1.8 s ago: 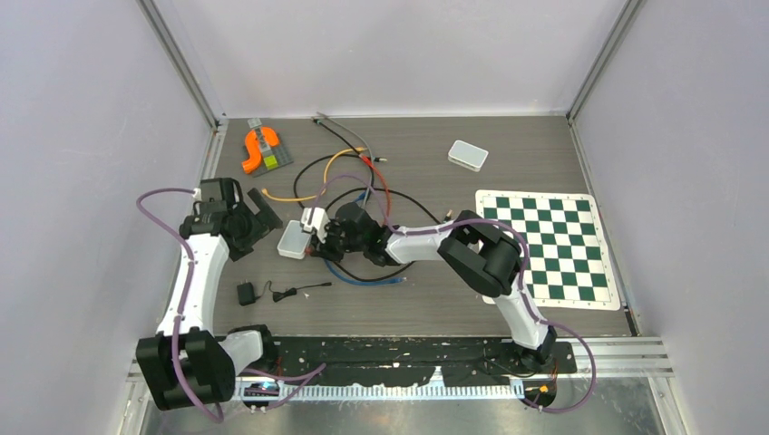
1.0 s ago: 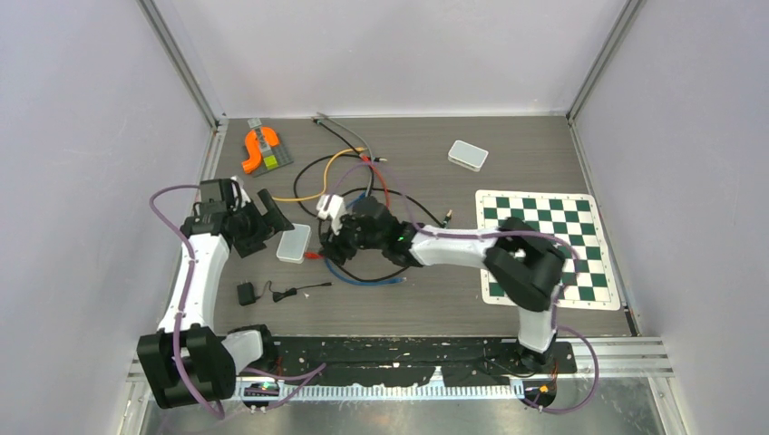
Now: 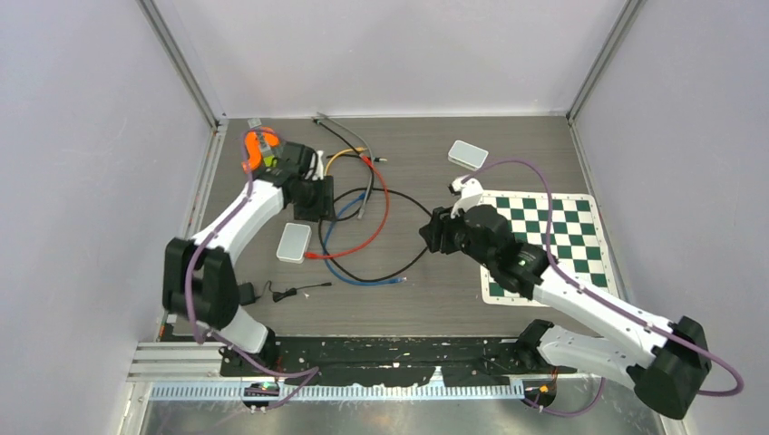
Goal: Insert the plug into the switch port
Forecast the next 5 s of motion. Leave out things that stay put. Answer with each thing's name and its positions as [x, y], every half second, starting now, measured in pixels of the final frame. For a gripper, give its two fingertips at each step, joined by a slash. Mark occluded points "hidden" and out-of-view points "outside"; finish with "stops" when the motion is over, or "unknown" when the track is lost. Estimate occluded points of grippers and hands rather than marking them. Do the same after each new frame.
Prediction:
white network switch: [293, 243] [293, 243] [293, 243] [297, 243] [299, 244] [304, 250] [309, 256] stops
red ethernet cable: [377, 231] [377, 231] [377, 231] [380, 231] [382, 232] [387, 243] [393, 254] stops
blue ethernet cable: [327, 256] [327, 256] [327, 256] [334, 260] [342, 257] [348, 263] [353, 270] [347, 251] [341, 229] [335, 224] [330, 224]
robot's left gripper: [318, 220]/[335, 219] [328, 224]/[338, 224] [330, 229]/[339, 229] [337, 231]/[338, 231] [344, 220]/[345, 220] [344, 240]/[345, 240] [356, 245]/[357, 245] [359, 226]/[360, 226] [344, 202]/[346, 202] [323, 175]/[324, 176] [307, 175]/[308, 175]
robot's right gripper: [421, 230]/[436, 226] [439, 228]/[454, 221] [447, 227]/[462, 219] [454, 224]/[470, 217] [447, 224]/[462, 218] [437, 224]/[451, 220] [437, 223]/[452, 219] [438, 223]/[453, 219] [435, 219]/[450, 214] [433, 212]/[447, 207] [401, 177]/[418, 173]

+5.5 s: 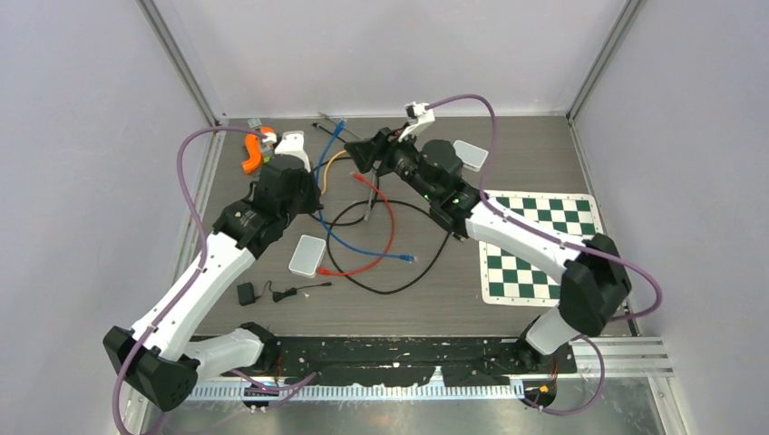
blue ethernet cable: [326, 224] [335, 239] [383, 231] [400, 241] [403, 244] [400, 253] [406, 230] [412, 237] [416, 246] [418, 253] [424, 258]
robot's left gripper: [317, 190]/[318, 190] [328, 208]/[329, 208] [321, 194]/[340, 192] [339, 174]/[356, 177] [347, 179]/[353, 180] [341, 187]/[343, 187] [339, 180]/[341, 181] [349, 187]/[350, 188] [352, 189]/[352, 191] [337, 173]/[347, 188] [271, 183]/[298, 175]
robot's right gripper: [346, 145]/[363, 141] [327, 162]/[331, 161] [349, 177]/[350, 176] [355, 193]/[355, 192] [352, 201]/[353, 201] [355, 215]/[360, 200] [372, 199]/[375, 175] [361, 204]/[360, 182] [355, 202]/[354, 188] [359, 191]/[359, 189] [388, 141]/[389, 139]

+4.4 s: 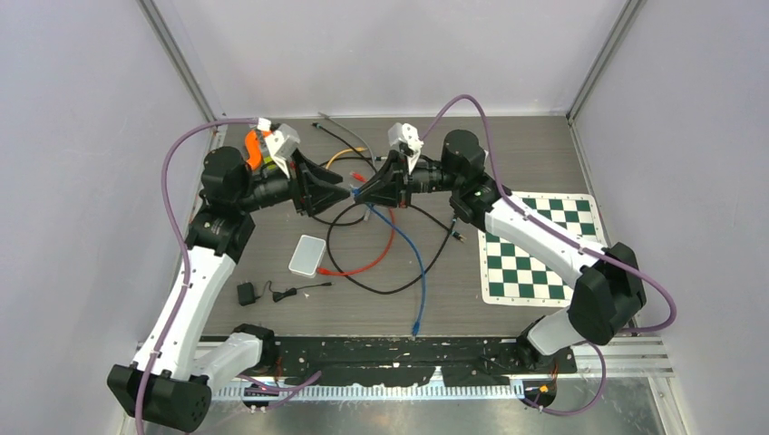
blue ethernet cable: [417, 252] [423, 258] [429, 263] [431, 270] [428, 279] [425, 278] [423, 276] stops
robot's left gripper: [342, 178]/[348, 189] [276, 178]/[304, 173] [264, 222]/[282, 206] [277, 235]/[291, 222] [283, 242]/[295, 230] [285, 248]/[295, 238] [289, 248]/[297, 240] [291, 249]/[298, 242] stops
robot's right gripper: [357, 194]/[357, 192] [387, 143]/[388, 141] [359, 197]/[360, 195] [352, 228]/[352, 226] [343, 256]/[343, 254] [340, 262]/[340, 260] [335, 260]/[336, 258] stops

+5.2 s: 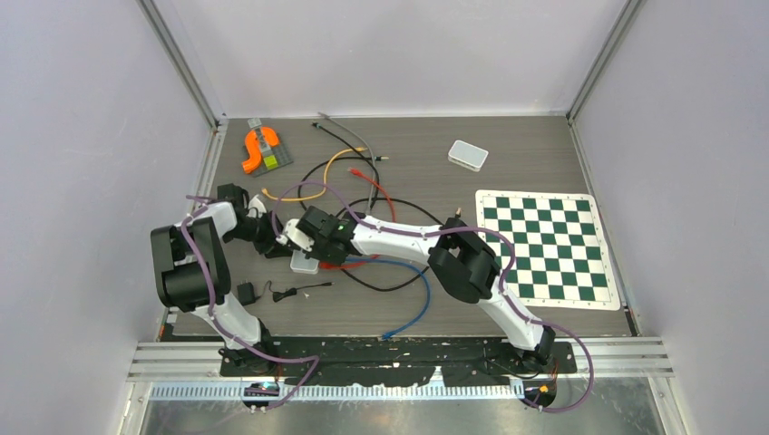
robot's left gripper: [294, 253]/[300, 247] [296, 252]/[302, 246] [303, 247]/[308, 243] [306, 245]/[310, 241] [298, 245]/[304, 240] [284, 246]/[298, 235] [277, 250]/[295, 235] [288, 248]/[316, 237] [294, 248]/[325, 246] stops
robot's right gripper: [333, 259]/[334, 257] [332, 258]/[333, 257] [335, 254]/[336, 253] [337, 252]/[337, 250] [332, 250]/[333, 248] [322, 248]/[322, 246] [316, 245]/[319, 235] [351, 227]/[359, 218] [432, 213]/[444, 211] [453, 214]/[467, 219] [455, 217]/[467, 224]

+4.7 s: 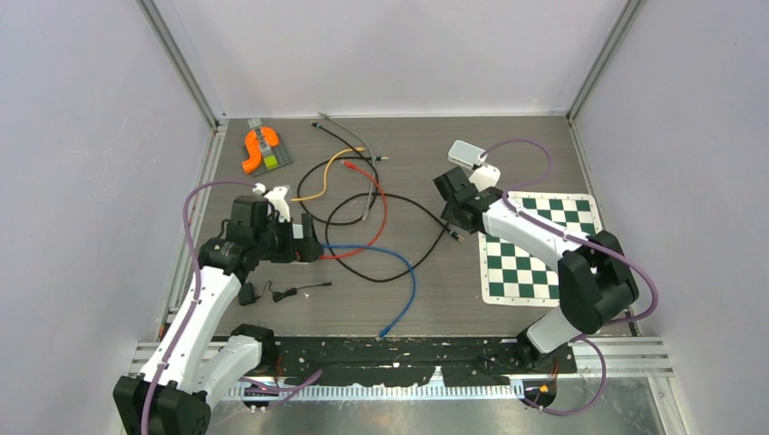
long black ethernet cable: [389, 237] [389, 237] [389, 237] [393, 229] [405, 209] [418, 195] [417, 197] [416, 201] stops
robot's left gripper: [290, 250]/[322, 250] [288, 250]/[321, 250] [286, 250]/[320, 250] [286, 250]/[319, 250] [293, 252]/[325, 251] [327, 202]/[348, 202] [358, 150]/[371, 155] [388, 155]/[395, 165] [390, 164]/[393, 169] [390, 174]/[390, 176] [378, 194]/[379, 196]
robot's right gripper: [455, 214]/[468, 221] [449, 220]/[460, 226] [444, 223]/[451, 226] [454, 217]/[454, 217] [478, 119]/[479, 119] [452, 116]/[452, 116] [427, 148]/[427, 148] [413, 165]/[413, 165] [409, 172]/[409, 172] [408, 182]/[409, 178] [409, 198]/[415, 176]

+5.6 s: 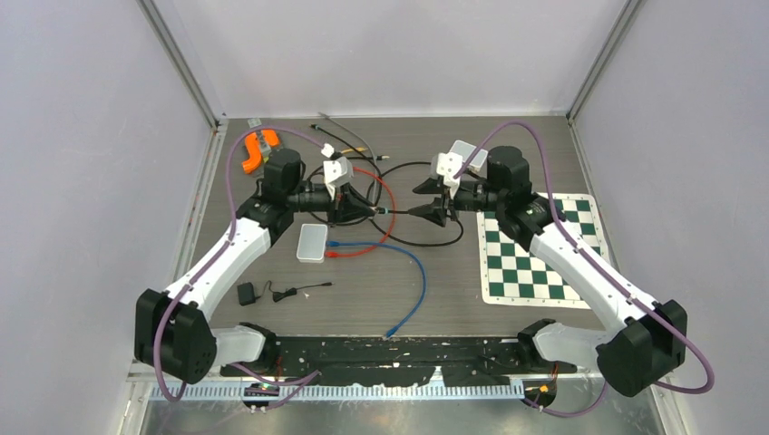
robot's left gripper: [374, 208]/[374, 211] [374, 211]/[374, 213] [375, 211]/[375, 214] [362, 196]/[370, 215] [270, 187]/[303, 184] [278, 222]/[297, 213] [289, 226]/[303, 219] [294, 228]/[306, 221] [296, 231]/[307, 225] stops
robot's right gripper: [410, 211]/[413, 192] [394, 220]/[395, 204] [382, 215]/[382, 212] [385, 205]/[385, 204] [388, 179]/[389, 177] [360, 223]/[360, 221] [339, 227]/[340, 225] [346, 227]/[346, 225] [345, 236]/[345, 235] [338, 239]/[338, 238] [339, 240]/[339, 238]

